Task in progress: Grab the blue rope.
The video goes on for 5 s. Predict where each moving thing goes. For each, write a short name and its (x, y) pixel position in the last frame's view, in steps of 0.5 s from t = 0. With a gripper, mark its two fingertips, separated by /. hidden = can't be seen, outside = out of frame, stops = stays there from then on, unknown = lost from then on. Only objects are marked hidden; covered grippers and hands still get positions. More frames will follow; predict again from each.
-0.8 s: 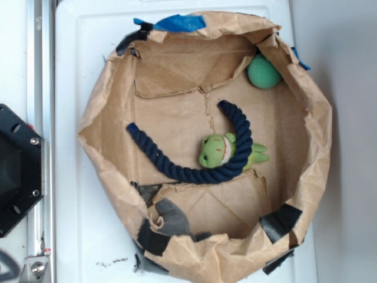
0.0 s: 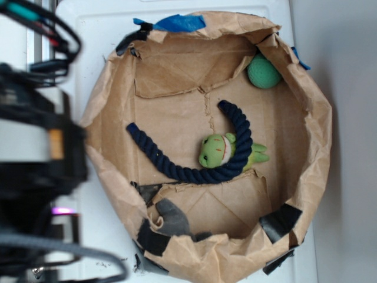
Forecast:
dark blue rope: (200, 154) (200, 154) (200, 154) (200, 154) (200, 154) (197, 154) (197, 154) (193, 150) (185, 148) (179, 139) (178, 130)
green plush frog: (231, 152) (231, 152) (231, 152) (231, 152) (231, 152) (228, 153) (228, 152) (226, 150) (223, 151) (223, 144) (224, 136)
robot's right gripper: (72, 138)/(73, 228) (154, 146)/(161, 216) (177, 123)/(188, 182) (178, 119)/(189, 173) (183, 141)/(192, 192) (183, 144)/(190, 192) (179, 150)/(184, 188) (179, 157)/(183, 184) (166, 158)/(169, 181) (155, 154)/(159, 180) (196, 136)/(204, 168)

